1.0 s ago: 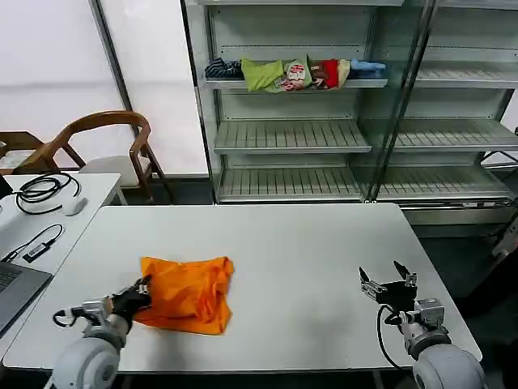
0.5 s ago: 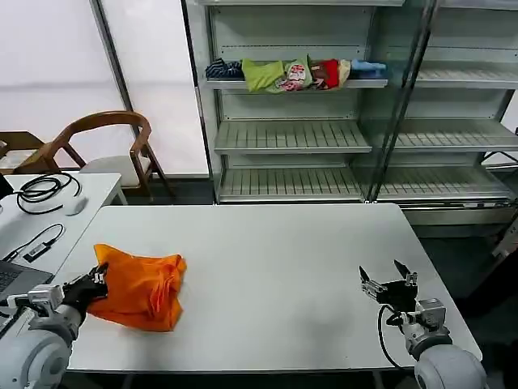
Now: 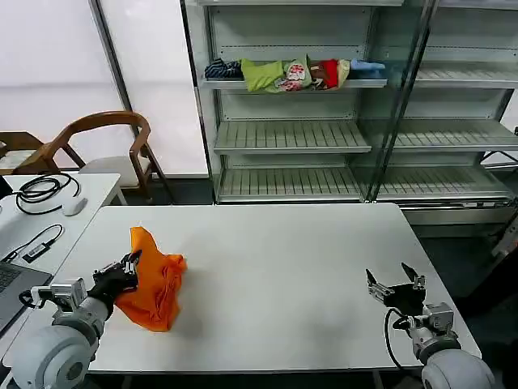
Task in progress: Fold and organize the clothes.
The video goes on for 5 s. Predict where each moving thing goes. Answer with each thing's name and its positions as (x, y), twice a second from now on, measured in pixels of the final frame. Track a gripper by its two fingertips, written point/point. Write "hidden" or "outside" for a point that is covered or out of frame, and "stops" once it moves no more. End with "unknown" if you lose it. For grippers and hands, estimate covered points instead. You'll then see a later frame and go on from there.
orange shirt: (151, 285) (126, 287) (134, 291) (182, 294) (211, 293) (231, 292) (244, 296) stops
robot's left gripper: (138, 252)/(139, 252) (97, 246)/(98, 246) (143, 272)/(145, 272) (211, 276)/(212, 276) (242, 270)/(243, 270) (248, 263)/(276, 264) (237, 231)/(264, 231) (160, 220)/(188, 225) (131, 218)/(162, 226) stops
robot's right gripper: (365, 266)/(396, 260) (366, 264)/(396, 259) (368, 269)/(398, 263) (375, 269)/(406, 264) (382, 262)/(414, 257) (380, 257)/(412, 252) (374, 252)/(405, 247) (357, 242)/(387, 237) (347, 237)/(377, 232) (342, 233)/(371, 228) (339, 229)/(368, 223)

